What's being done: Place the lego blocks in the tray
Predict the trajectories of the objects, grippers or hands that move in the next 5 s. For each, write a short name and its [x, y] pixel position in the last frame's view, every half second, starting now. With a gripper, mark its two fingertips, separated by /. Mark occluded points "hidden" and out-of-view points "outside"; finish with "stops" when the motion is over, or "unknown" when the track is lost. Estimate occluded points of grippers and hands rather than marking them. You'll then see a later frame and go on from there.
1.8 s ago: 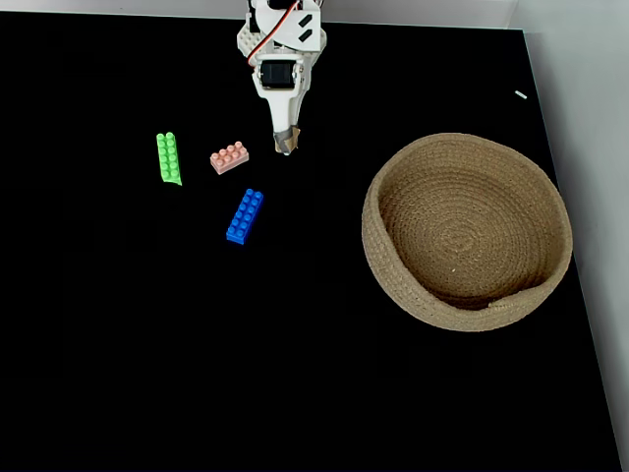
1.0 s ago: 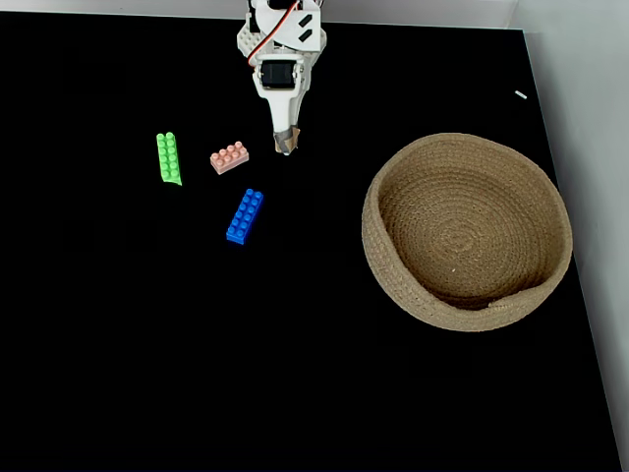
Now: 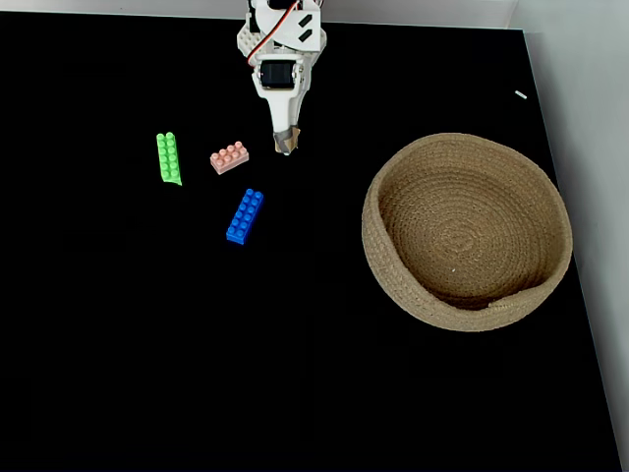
white robot gripper: [285, 152]/[288, 151] [285, 152]/[288, 151] [282, 152]/[286, 151] [280, 152]/[284, 151] [274, 148]/[281, 143] [266, 142]/[278, 133] [254, 135]/[266, 119] [246, 143]/[252, 115] [246, 156]/[244, 122] [239, 169]/[234, 135] [234, 170]/[228, 142]

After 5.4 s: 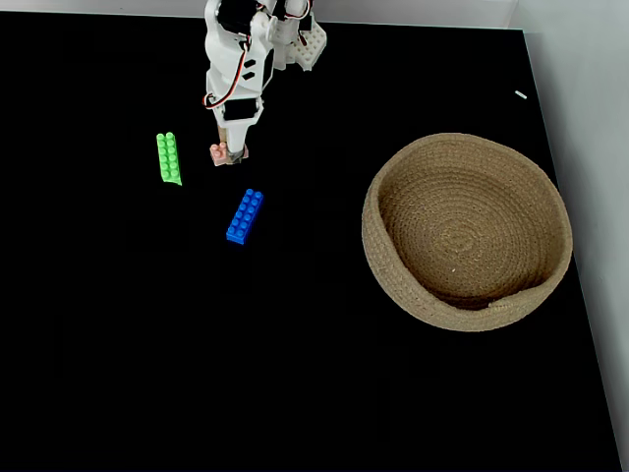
pink lego block: [229, 152] [298, 131] [363, 128] [411, 200] [458, 272] stops
blue lego block: [245, 216] [245, 216] [245, 216] [245, 216] [245, 216] [245, 216] [245, 216] [245, 216] [245, 216] [245, 216] [308, 186]
white robot gripper: [234, 163]/[226, 144] [301, 142]/[299, 123] [360, 131]/[362, 110] [384, 164]/[385, 129] [409, 196]/[408, 147] [344, 200]/[329, 157] [280, 205]/[251, 167] [277, 216]/[243, 180] [274, 227]/[236, 192] [270, 238]/[229, 205] [320, 206]/[292, 177]

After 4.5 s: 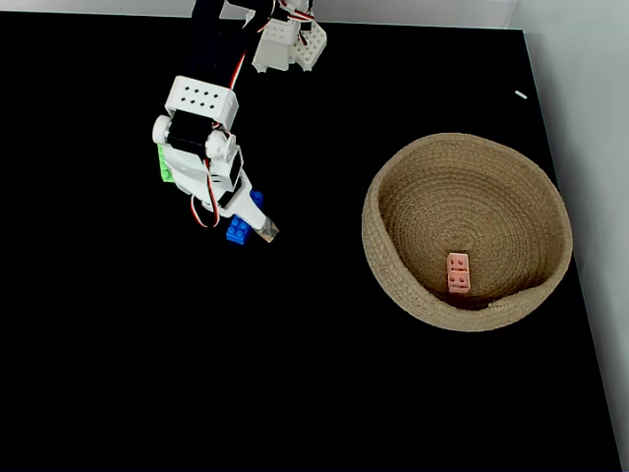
blue lego block: [245, 216] [308, 186] [371, 157] [421, 146] [418, 211] [417, 251] stops
green lego block: [168, 158] [168, 158] [168, 158] [168, 158] [168, 158] [168, 158] [168, 158] [168, 158] [168, 158] [174, 158] [230, 154]
white robot gripper: [270, 238]/[229, 205] [320, 206]/[292, 177] [371, 173]/[355, 150] [400, 154]/[395, 132] [345, 184]/[345, 150] [288, 198]/[281, 157] [233, 188]/[210, 148] [194, 180]/[207, 149] [156, 172]/[203, 151] [140, 166]/[199, 154] [215, 168]/[243, 152]

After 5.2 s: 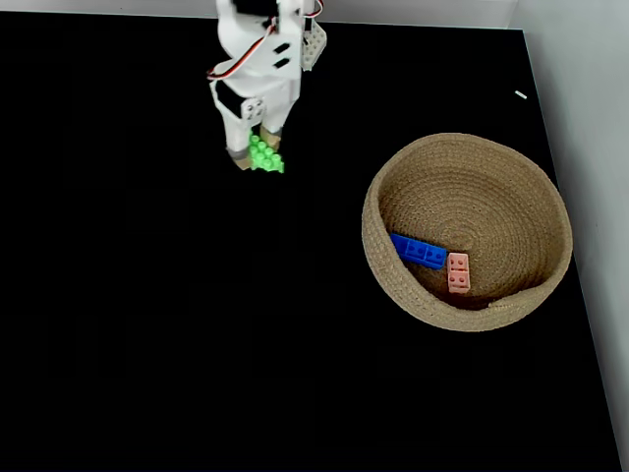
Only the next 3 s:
green lego block: [260, 152] [431, 154] [509, 214] [529, 258] stops
white robot gripper: [245, 167]/[272, 147] [431, 170]/[438, 145] [416, 206]/[425, 165] [316, 159]/[319, 155] [278, 150]/[276, 147] [282, 146]/[279, 144] [281, 144]/[279, 142]

